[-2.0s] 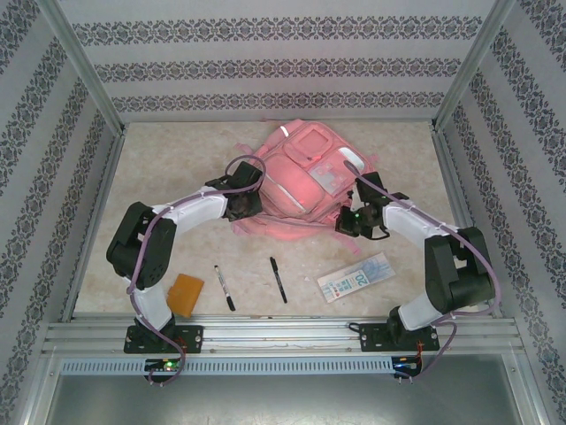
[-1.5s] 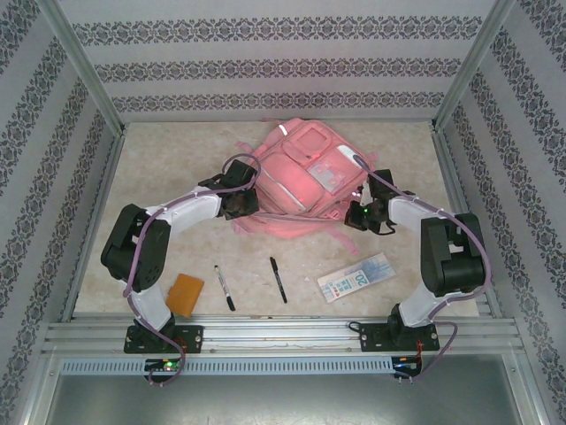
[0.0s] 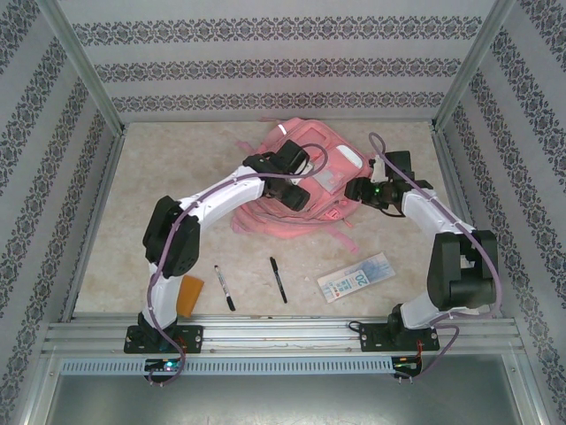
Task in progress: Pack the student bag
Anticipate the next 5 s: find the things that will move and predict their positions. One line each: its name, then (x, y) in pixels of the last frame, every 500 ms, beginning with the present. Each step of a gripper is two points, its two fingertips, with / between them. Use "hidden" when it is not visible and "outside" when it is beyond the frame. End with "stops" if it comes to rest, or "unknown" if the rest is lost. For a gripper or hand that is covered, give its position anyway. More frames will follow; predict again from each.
robot's left gripper: (283, 189)/(299, 201) (288, 198)/(305, 212) (303, 203)/(318, 219) (307, 204)/(318, 218) (309, 202)/(309, 202) (308, 194)/(308, 194) (308, 194)/(308, 194) (305, 190)/(305, 190) (304, 189)/(304, 189) (305, 186)/(305, 186) (311, 188)/(311, 188)
robot's right gripper: (347, 192)/(361, 197) (345, 197)/(359, 200) (346, 197)/(360, 200) (347, 198)/(359, 201) (347, 198)/(360, 199) (343, 196)/(355, 194) (339, 202)/(348, 199) (339, 206)/(343, 204) (341, 202)/(342, 202) (341, 209)/(341, 209) (323, 218)/(323, 218)

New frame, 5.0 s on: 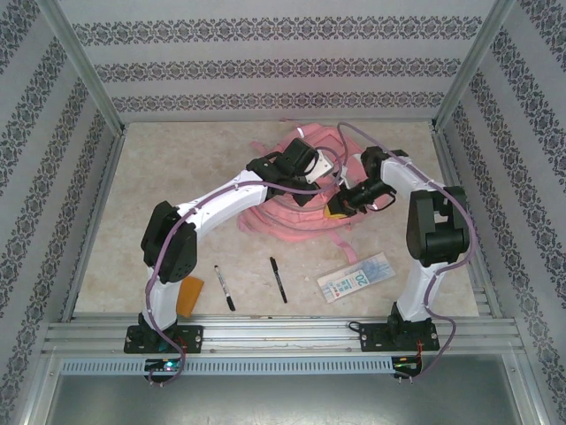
pink backpack: (310, 182) (311, 180) (314, 179) (316, 177) (312, 174) stops
robot's left gripper: (310, 187)/(311, 187) (313, 188)/(313, 188) (315, 191)/(315, 191) (317, 185)/(317, 185) (300, 176)/(311, 181) (294, 205)/(300, 208) (296, 203)/(307, 208) (296, 206)/(296, 206) (291, 205)/(291, 205) (282, 207)/(282, 207) (279, 211)/(280, 213)
robot's right gripper: (326, 216)/(326, 216) (305, 218)/(310, 220) (328, 210)/(340, 216) (327, 196)/(334, 205) (323, 195)/(323, 195) (316, 190)/(316, 191) (315, 187)/(315, 187) (309, 187)/(309, 187) (312, 187)/(312, 187) (322, 190)/(322, 190) (327, 191)/(327, 191)

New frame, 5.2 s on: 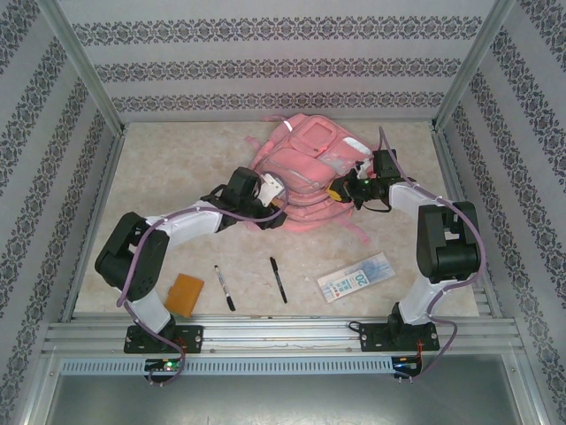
pink backpack: (310, 173) (310, 173) (311, 174) (314, 177) (319, 183) (321, 185) (320, 186) (319, 187) (316, 185) (310, 184) (306, 183)
robot's left gripper: (276, 207)/(285, 215) (278, 200)/(291, 210) (281, 209)/(283, 211) (283, 208)/(284, 208) (319, 220)/(319, 221) (309, 218)/(309, 218) (290, 213)/(290, 213) (321, 221)/(321, 222) (268, 198)/(268, 198) (247, 183)/(255, 186) (231, 187)/(245, 188)
robot's right gripper: (326, 191)/(326, 191) (326, 191)/(326, 191) (326, 192)/(326, 192) (339, 185)/(344, 196) (329, 197)/(336, 218) (338, 203)/(338, 203) (342, 187)/(350, 202) (333, 212)/(333, 212) (337, 207)/(337, 208) (329, 200)/(350, 220) (348, 203)/(383, 200)

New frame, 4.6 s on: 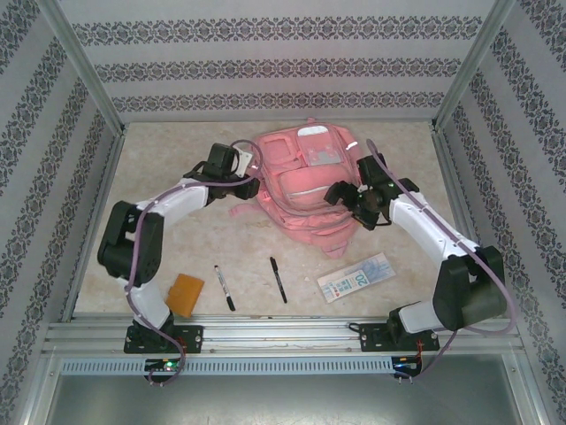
orange notebook: (184, 295) (184, 295) (184, 295) (184, 295) (182, 296) (181, 291) (254, 265) (327, 239) (384, 218) (375, 219) (367, 219)
robot's left gripper: (245, 182)/(256, 186) (223, 200)/(238, 201) (172, 275)/(188, 264) (177, 295)/(186, 285) (177, 294)/(182, 287) (173, 285)/(184, 274) (203, 179)/(222, 173) (287, 189)/(298, 203) (312, 192)/(321, 208) (313, 192)/(323, 214) (309, 191)/(317, 208)
robot's right gripper: (330, 201)/(355, 219) (352, 206)/(386, 204) (286, 253)/(306, 241) (228, 313)/(222, 287) (196, 310)/(187, 294) (186, 295)/(186, 294) (224, 262)/(224, 261) (351, 214)/(351, 214) (384, 217)/(384, 217) (376, 217)/(377, 217) (372, 215)/(372, 215)

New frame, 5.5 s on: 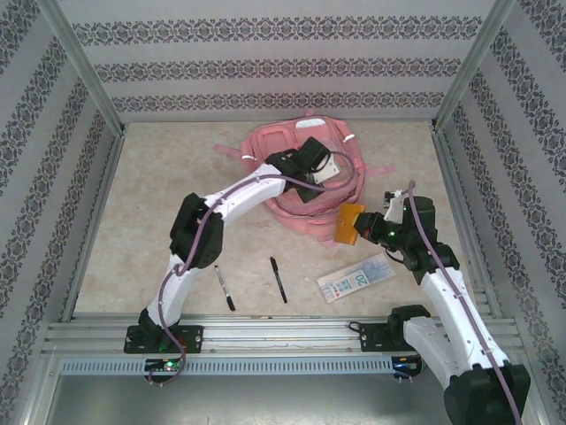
pink backpack: (304, 176) (309, 183) (314, 189) (313, 188) (314, 188) (312, 183) (310, 180) (309, 179) (307, 175) (302, 173) (301, 173)
orange notebook: (348, 224) (331, 196) (317, 174) hidden hidden hidden hidden hidden hidden hidden hidden
robot's left gripper: (311, 186)/(311, 186) (313, 147)/(313, 147) (318, 150)/(318, 150) (320, 152)/(321, 152) (318, 151)/(319, 151) (316, 150)/(317, 151) (314, 145)/(314, 145) (310, 144)/(310, 145) (308, 161)/(308, 162) (300, 166)/(319, 188) (326, 244)/(345, 267)
robot's right gripper: (354, 221)/(354, 221) (332, 210)/(332, 210) (322, 166)/(322, 166) (307, 160)/(307, 160) (313, 162)/(312, 176) (308, 168)/(308, 168) (299, 152)/(301, 165) (298, 164)/(301, 179) (319, 201)/(324, 215) (357, 264)/(364, 281) (359, 285)/(364, 297)

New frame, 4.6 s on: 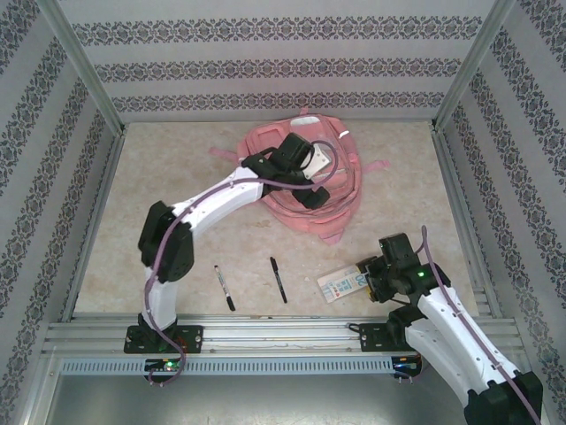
pink backpack: (301, 173) (301, 173) (301, 173) (301, 173) (301, 173) (301, 173) (301, 173) (301, 173) (301, 173) (300, 173) (305, 197)
clear ruler set packet: (356, 277) (356, 277) (356, 274) (355, 274) (339, 209) (340, 197) (346, 186) (374, 202) (378, 214) (350, 219) (320, 205)
robot's left gripper: (302, 173)/(322, 196) (322, 254)/(341, 275) (331, 263)/(347, 277) (342, 271)/(342, 271) (324, 219)/(324, 219) (314, 208)/(315, 208) (301, 186)/(315, 202) (299, 181)/(321, 205) (298, 179)/(316, 199) (303, 185)/(304, 185) (300, 152)/(300, 152)
robot's right gripper: (359, 271)/(366, 287) (359, 287)/(364, 297) (360, 288)/(360, 288) (357, 281)/(361, 288) (343, 220)/(355, 223) (335, 198)/(341, 188) (338, 181)/(338, 181) (382, 200)/(382, 201) (385, 205)/(386, 206) (357, 209)/(358, 210) (328, 193)/(328, 194)

